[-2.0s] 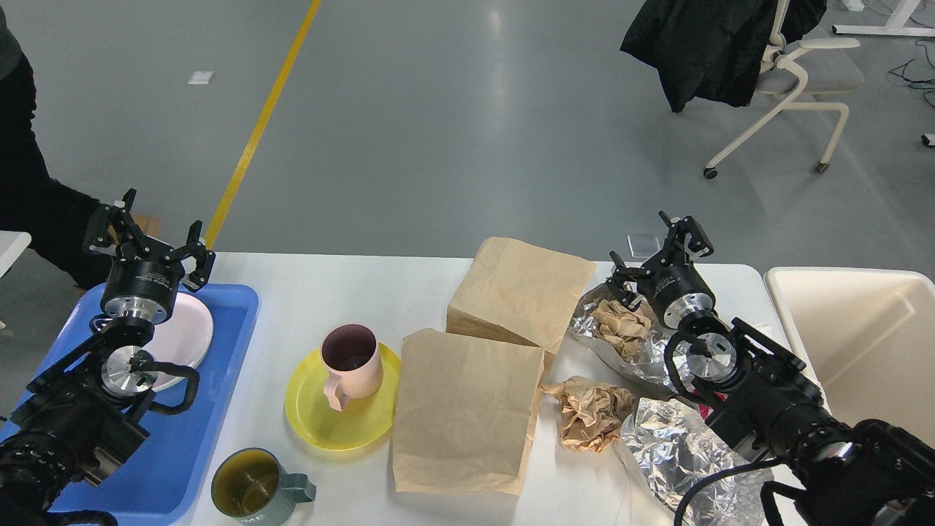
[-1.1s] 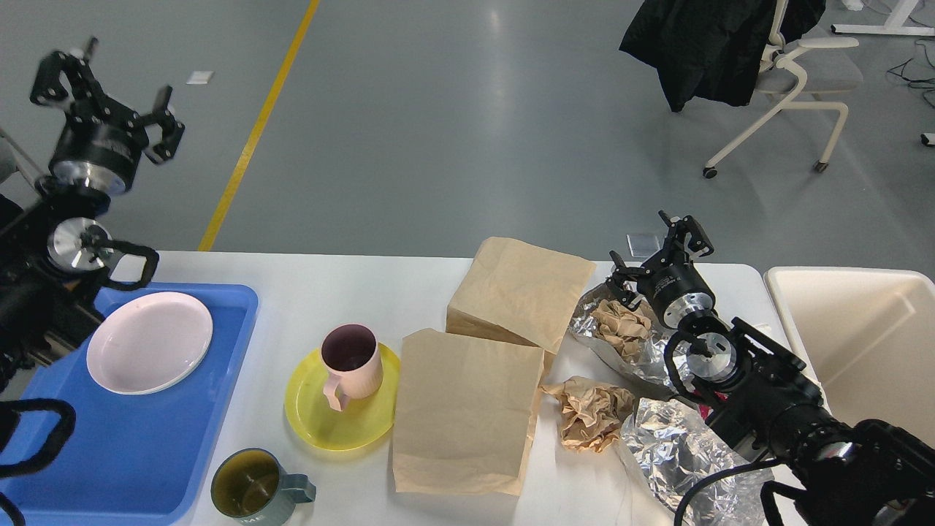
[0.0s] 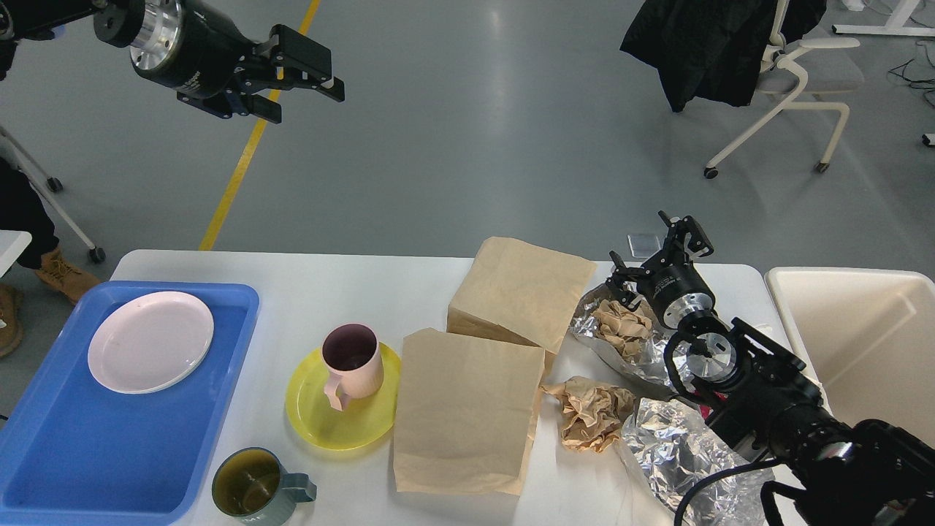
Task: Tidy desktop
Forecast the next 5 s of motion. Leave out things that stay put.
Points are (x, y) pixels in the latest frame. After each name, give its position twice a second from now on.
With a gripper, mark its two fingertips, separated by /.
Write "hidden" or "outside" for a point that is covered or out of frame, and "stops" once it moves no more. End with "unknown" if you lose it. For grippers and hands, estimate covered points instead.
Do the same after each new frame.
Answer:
robot's left gripper: (346, 88)/(287, 108) (304, 108)/(239, 127) (302, 170)/(231, 175) (251, 203)/(171, 184) (276, 237)/(202, 225) (302, 337)/(236, 338) (284, 311)/(221, 310) (287, 325)/(224, 328) (307, 326)/(246, 330) (312, 333)/(252, 337) (334, 340)/(276, 346)

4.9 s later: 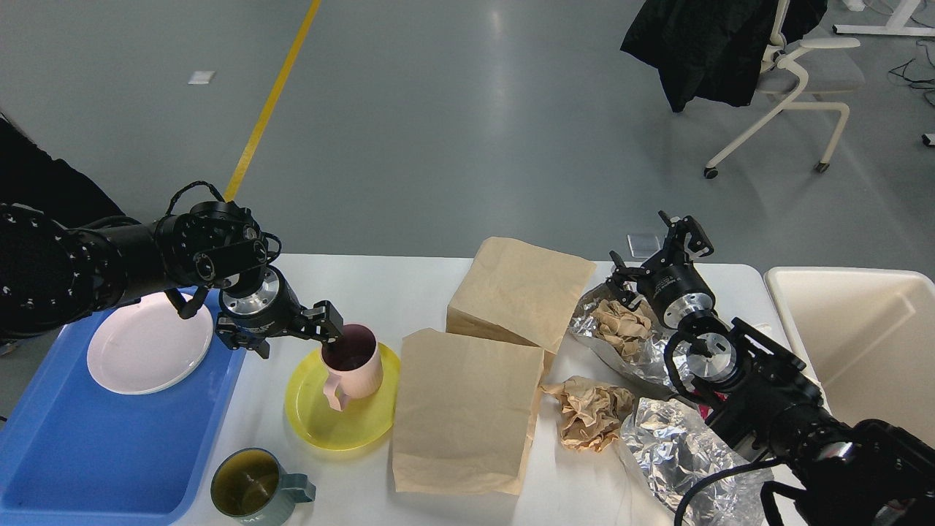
robot's left gripper: (331, 340)/(273, 347) (350, 343)/(294, 351) (340, 352)/(302, 357) (311, 367)/(311, 367) (315, 357)/(315, 357) (292, 300)/(292, 300) (297, 256)/(235, 260) (242, 188)/(167, 186) (252, 187)/(175, 186) (288, 314)/(224, 315) (316, 340)/(257, 343)

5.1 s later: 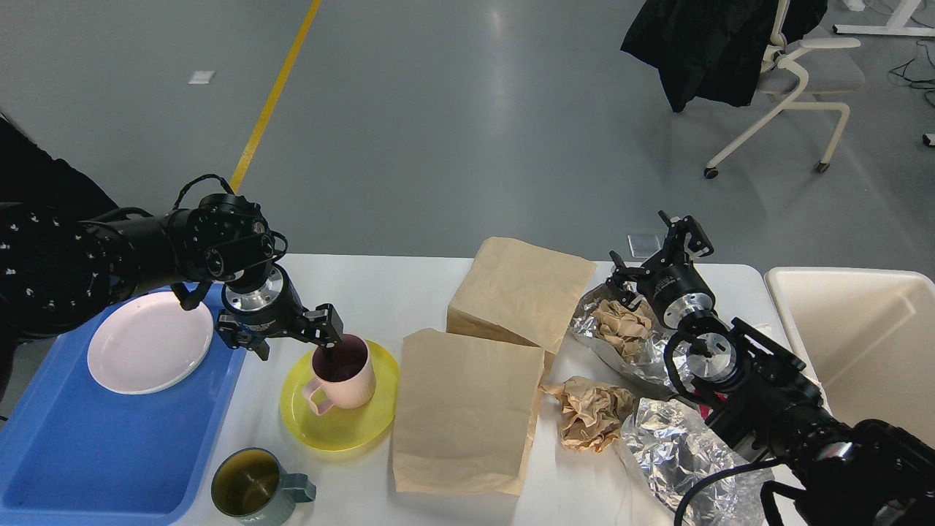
pink mug: (340, 373) (340, 373) (340, 373) (340, 372) (338, 368) (342, 368) (271, 326) (120, 187) (88, 261) (57, 336) (35, 391)
robot's left gripper: (328, 347)/(271, 351) (338, 348)/(284, 351) (352, 354)/(299, 360) (334, 363)/(326, 364) (316, 364)/(316, 364) (321, 362)/(321, 362) (235, 298)/(235, 298) (91, 184)/(91, 184) (75, 217)/(75, 217) (17, 366)/(17, 366) (7, 401)/(7, 401)

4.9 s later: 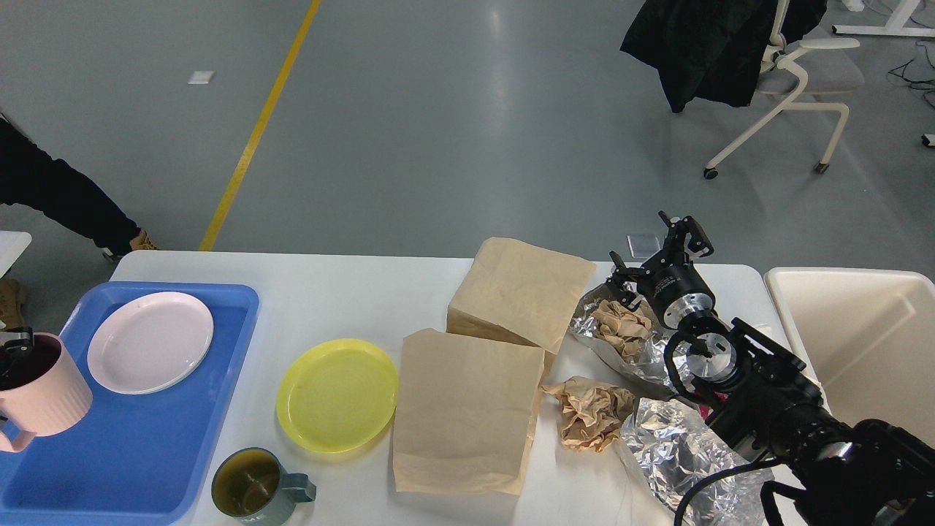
pink mug: (38, 387) (25, 407) (26, 430) (37, 439) (46, 432) (59, 431) stops
robot's left gripper: (1, 394)/(1, 394) outside outside (6, 448)/(6, 448) (7, 439)/(7, 439) (38, 435)/(12, 446) (46, 441)/outside (2, 406)/outside (28, 196)/outside (191, 139)/(122, 154) (233, 188)/(166, 192)

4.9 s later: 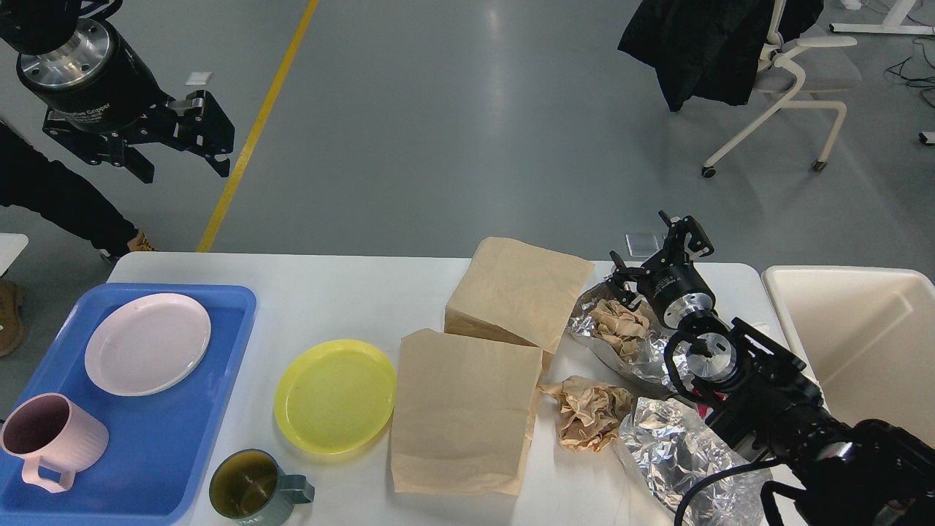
dark green mug: (257, 488) (257, 488) (257, 488) (257, 488) (257, 488) (257, 488) (259, 488) (246, 502) (241, 504) (246, 495) (247, 490)
robot's left gripper: (228, 166)/(160, 171) (243, 311)/(174, 308) (247, 393)/(182, 388) (239, 472)/(175, 466) (235, 469)/(173, 464) (239, 473)/(180, 467) (256, 475)/(199, 469) (242, 484)/(242, 484) (212, 492)/(212, 492) (227, 475)/(227, 475) (230, 469)/(230, 469)

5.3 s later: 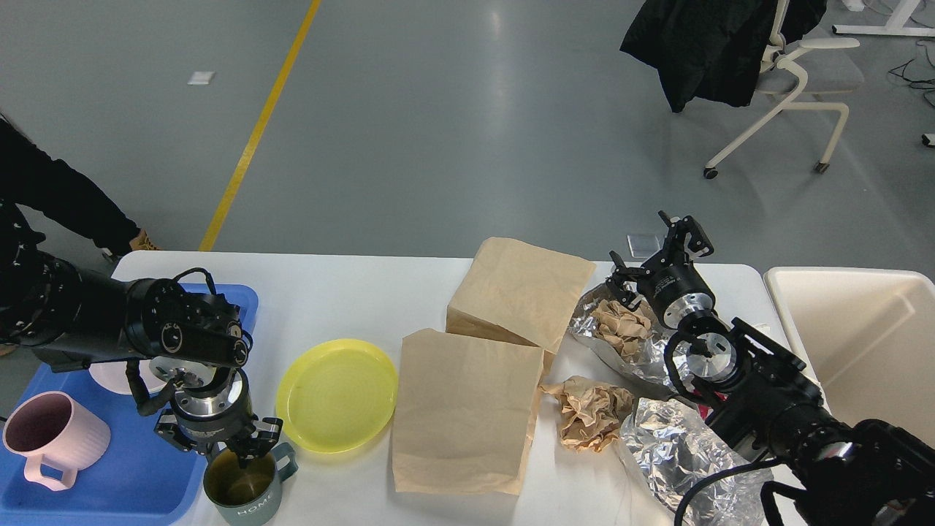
robot's left gripper: (230, 458)/(230, 458) (224, 442)/(224, 442) (228, 437)/(228, 437) (206, 421)/(206, 421) (213, 409)/(137, 407) (198, 399)/(118, 398) (107, 272)/(10, 277) (142, 232)/(50, 237) (146, 307)/(65, 308) (188, 360)/(119, 356) (212, 443)/(142, 435)

